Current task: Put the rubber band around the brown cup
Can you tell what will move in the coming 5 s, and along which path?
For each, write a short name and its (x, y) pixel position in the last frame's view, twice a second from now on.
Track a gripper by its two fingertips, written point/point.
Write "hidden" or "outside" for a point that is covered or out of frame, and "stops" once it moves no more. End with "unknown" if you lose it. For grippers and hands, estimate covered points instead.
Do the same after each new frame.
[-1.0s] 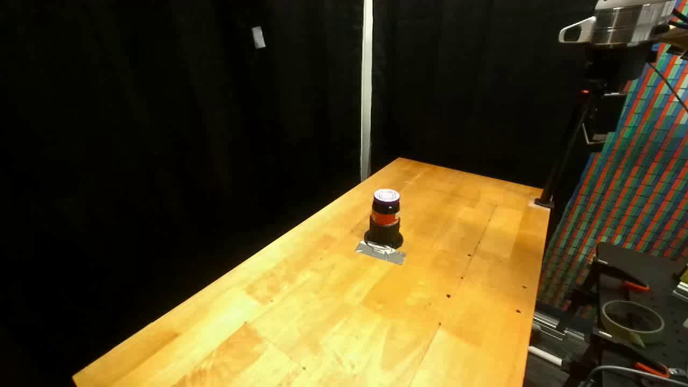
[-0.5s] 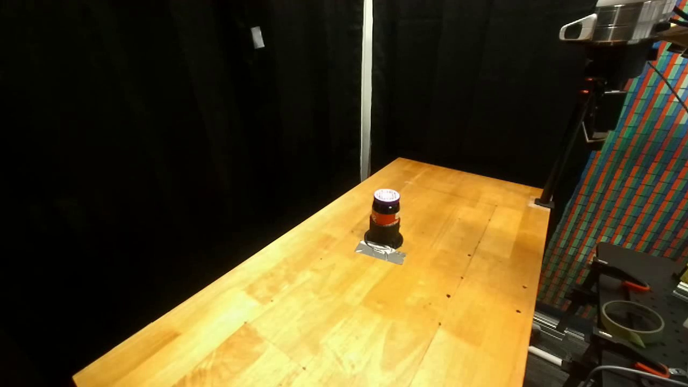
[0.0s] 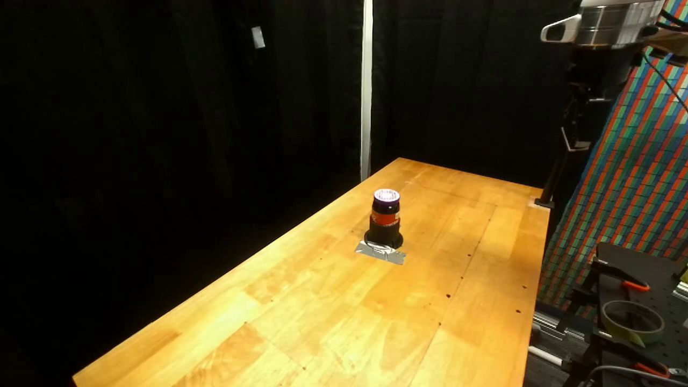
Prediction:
thin tan rubber band: (577, 147) (495, 167) (419, 182) (399, 187) (388, 190) (378, 194) (383, 197) (388, 200) (394, 205) stops
gripper: (567, 137)/(575, 156) (495, 151)/(496, 175) (424, 168)/(415, 188) (399, 173)/(385, 190) (389, 179)/(373, 195) (385, 190)/(369, 205) (392, 199)/(375, 214) (398, 197)/(382, 210) (411, 204)/(396, 216) (409, 211)/(400, 219) (405, 207)/(405, 207)

